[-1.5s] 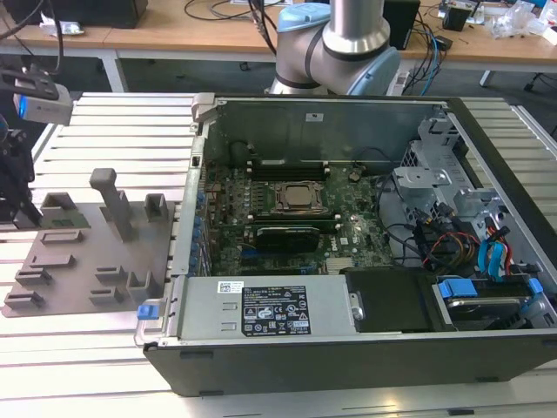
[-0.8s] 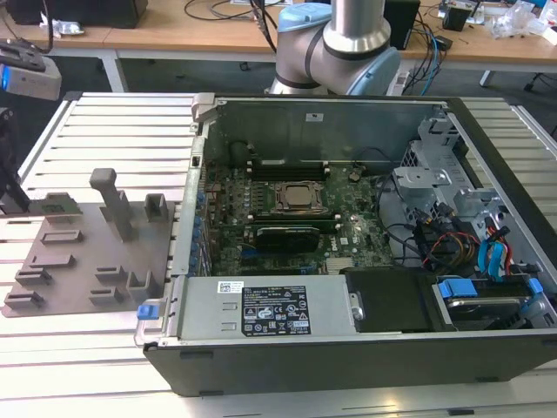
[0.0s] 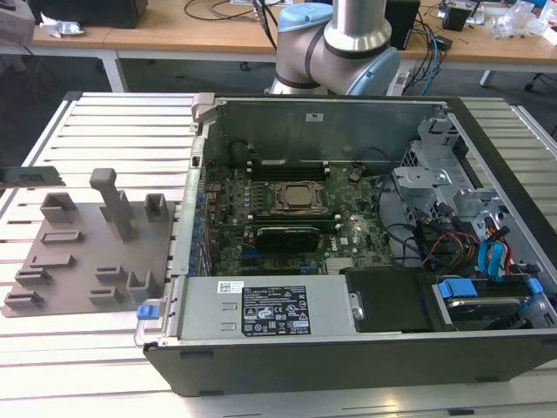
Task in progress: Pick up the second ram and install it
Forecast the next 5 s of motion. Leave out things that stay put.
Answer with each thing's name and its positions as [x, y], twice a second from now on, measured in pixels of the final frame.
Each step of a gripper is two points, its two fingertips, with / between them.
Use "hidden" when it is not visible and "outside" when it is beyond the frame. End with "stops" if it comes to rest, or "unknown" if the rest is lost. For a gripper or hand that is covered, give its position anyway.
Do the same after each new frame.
green RAM stick: [0, 178] [15, 176] [31, 175] [46, 173] [68, 172] [96, 172] [124, 172] [160, 172] [199, 172] [228, 172] [253, 171]
gripper: [6, 176]/[4, 178] [1, 169]/outside [23, 169]/[22, 171] [53, 169]/[52, 172] [84, 169]/[83, 172] [111, 169]/[110, 172] [142, 169]/[142, 172] [163, 169]/[163, 172] [207, 169]/[207, 172] [239, 169]/[239, 171] [264, 168]/[264, 170]

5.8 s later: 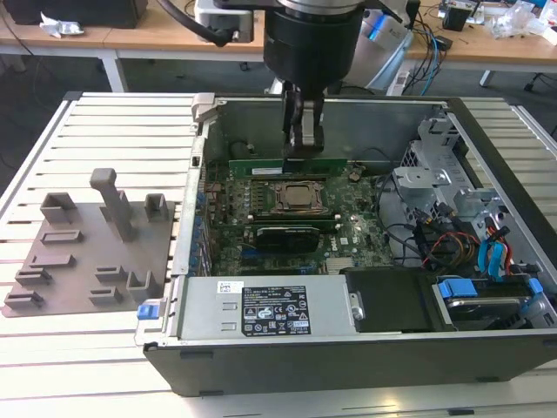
green RAM stick: [288, 169] [294, 170] [300, 170] [307, 171] [312, 172] [311, 176] [310, 181] [310, 186] [309, 190] [308, 194] [307, 198]
gripper: [290, 166]/[290, 168] [311, 169]/[311, 171] [314, 169]/[314, 171] [314, 169]/[314, 171] [314, 169]/[314, 171] [313, 173]/[314, 175] [312, 180]/[313, 182] [312, 184]/[312, 186] [311, 188]/[311, 190] [310, 192]/[310, 194] [309, 196]/[310, 198]

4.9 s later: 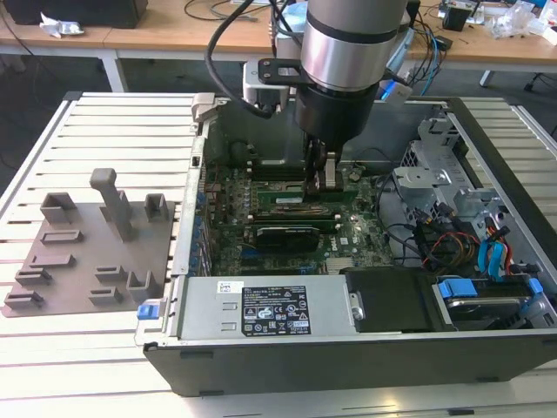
green RAM stick: [307, 198] [307, 201] [305, 202] [303, 200] [301, 202] [300, 203] [299, 205] [297, 207] [297, 209] stops
gripper: [310, 195]/[310, 197] [309, 199]/[309, 201] [308, 203]/[308, 205] [305, 198]/[305, 200] [302, 191]/[302, 193] [301, 196]/[301, 197] [300, 201]/[300, 203] [299, 203]/[300, 205] [299, 207]/[299, 209] stops

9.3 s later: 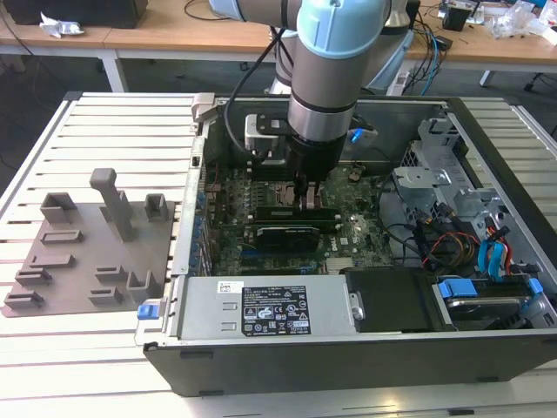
gripper: [299, 211]/[299, 212] [299, 211]/[299, 213] [299, 212]/[299, 214] [298, 214]/[298, 215] [298, 214]/[298, 216] [299, 204]/[299, 210] [301, 194]/[301, 195] [301, 195]/[301, 195] [319, 202]/[319, 202] [324, 209]/[324, 209] [320, 206]/[320, 206]

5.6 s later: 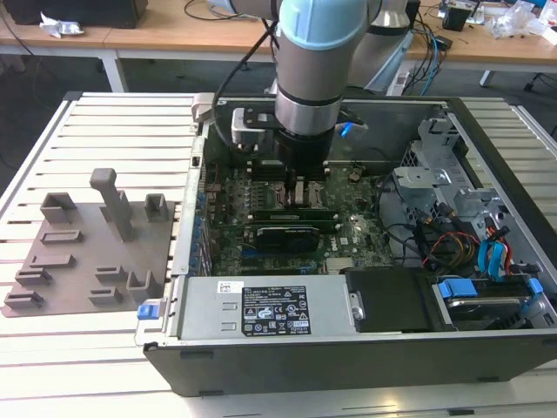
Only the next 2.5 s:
gripper: [286, 207]/[286, 207] [272, 210]/[272, 210] [271, 211]/[271, 211] [282, 204]/[282, 204] [297, 195]/[297, 195] [298, 185]/[298, 185]

